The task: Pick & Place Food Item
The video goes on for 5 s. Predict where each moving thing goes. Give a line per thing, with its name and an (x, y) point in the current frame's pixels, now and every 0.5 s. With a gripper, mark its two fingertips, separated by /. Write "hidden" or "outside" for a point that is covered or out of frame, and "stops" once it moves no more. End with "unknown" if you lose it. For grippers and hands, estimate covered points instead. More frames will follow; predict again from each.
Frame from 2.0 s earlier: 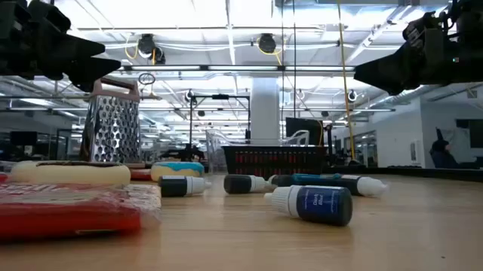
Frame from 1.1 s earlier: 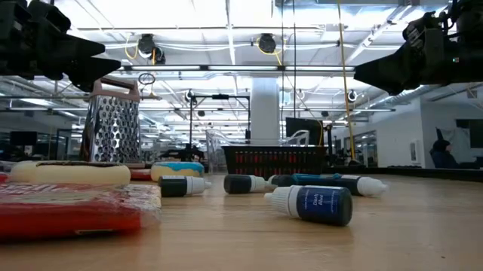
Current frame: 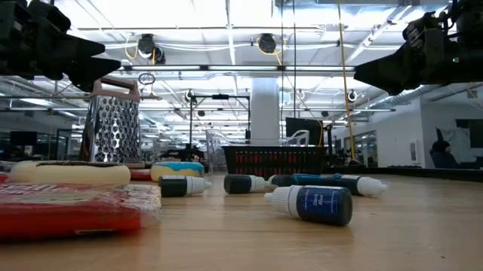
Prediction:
red popcorn packet: (131, 174) (131, 174) (131, 174) (131, 174) (131, 174) (131, 174) (131, 174) (132, 174) (137, 168) (154, 139) (186, 102)
robot's left gripper: (119, 63)/(103, 48) (119, 63)/(104, 48) (121, 61)/(108, 48) (122, 52)/(112, 33) (119, 96)/(123, 79) (96, 146)/(110, 139) (83, 170)/(102, 166) (83, 181)/(102, 179) (99, 175)/(99, 175) (146, 107)/(146, 107) (181, 56)/(181, 56)

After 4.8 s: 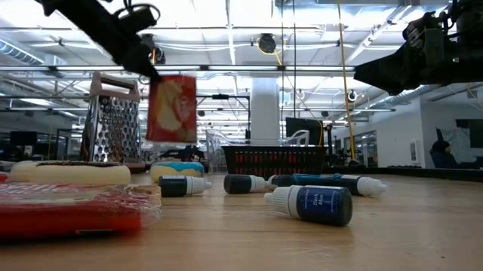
red popcorn packet: (172, 108) (207, 93) (223, 83) (226, 77) (232, 80) (244, 85) (256, 90) (259, 96) (256, 97) (257, 91) (261, 99)
robot's left gripper: (165, 74)/(165, 74) (202, 52)/(202, 52) (211, 46)/(211, 46) (211, 46)/(211, 46) (208, 52)/(208, 52) (214, 55)/(214, 55) (239, 63)/(239, 63) (243, 68)/(243, 68) (243, 68)/(243, 68) (226, 41)/(227, 41) (219, 60)/(219, 59)
robot's right gripper: (359, 80)/(356, 85) (358, 82)/(356, 82) (358, 87)/(355, 79) (373, 20)/(365, 26) outside/(370, 13) (335, 32)/(335, 41) (294, 56)/(296, 65) (265, 64)/(269, 75) (267, 72)/(267, 73) (262, 62)/(262, 62) (266, 87)/(266, 87)

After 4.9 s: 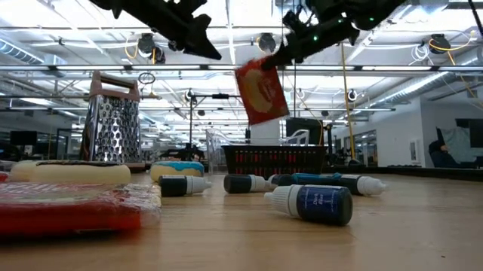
red popcorn packet: (261, 90) (262, 124) (264, 147) (266, 159) stops
red popcorn packet: (1, 178) (1, 178) (1, 178) (1, 178) (1, 178) (1, 178) (1, 178) (1, 178) (1, 176) (20, 143) (45, 99)
robot's left gripper: (220, 57)/(220, 57) (219, 60)/(220, 59) (219, 60)/(220, 59) (219, 60)/(220, 59) (201, 69)/(201, 68) (113, 73)/(111, 49) outside outside outside outside outside
robot's right gripper: (264, 68)/(264, 68) (262, 116)/(262, 116) (256, 132)/(254, 127) (255, 120)/(256, 110) (268, 86)/(271, 84) (303, 51)/(304, 54) (319, 18)/(315, 23) stops

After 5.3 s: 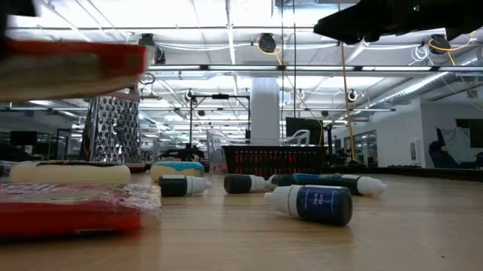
red popcorn packet: (62, 70) (125, 67) (188, 63) (217, 60) (222, 58) (225, 61) (230, 71) (240, 81) (250, 92) (253, 105) (248, 92)
robot's left gripper: (17, 72)/(17, 72) (144, 95)/(143, 95) (184, 77)/(184, 77) (188, 75)/(188, 75) (195, 73)/(195, 73) (209, 46)/(213, 58) outside (177, 16)/(181, 4) (175, 38)/(173, 24) (148, 33)/(142, 11) (142, 33)/(131, 11)
robot's right gripper: (317, 22)/(312, 27) (293, 50)/(295, 62) (265, 59)/(267, 74) (254, 34)/(254, 60) (247, 49)/(248, 60) (248, 56)/(248, 57) (253, 70)/(253, 71) (262, 82)/(262, 83) (265, 83)/(265, 83) (268, 98)/(268, 99) (262, 82)/(263, 82)

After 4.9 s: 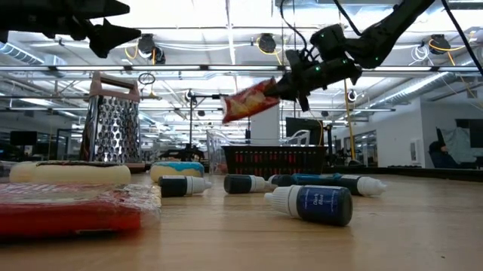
red popcorn packet: (251, 101) (236, 58) (241, 103) (247, 135) (249, 144) (249, 148) (251, 157) stops
robot's right gripper: (266, 92)/(266, 92) (250, 57)/(251, 57) (253, 109)/(254, 110) (260, 127)/(261, 127) (263, 135)/(265, 136) (260, 131)/(265, 134) (267, 101)/(273, 102) (307, 35)/(308, 44) outside (374, 102)/(354, 109) (376, 159)/(355, 165)

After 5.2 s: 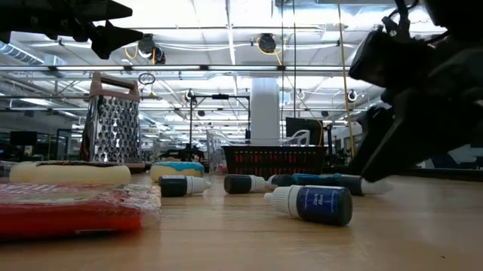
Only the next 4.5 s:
dark food coloring bottle with white cap: (358, 186) (362, 186) (383, 187) (350, 128) (317, 69) (280, 69) (267, 105) (268, 143) (269, 157) (269, 159)
robot's right gripper: (367, 178)/(352, 177) (376, 202)/(363, 196) (378, 195)/(369, 192) (358, 104)/(349, 109) (306, 21)/(303, 28) (270, 74)/(272, 76) (260, 118)/(262, 119) (267, 147)/(269, 147) (266, 146)/(269, 147) (262, 141)/(266, 142)

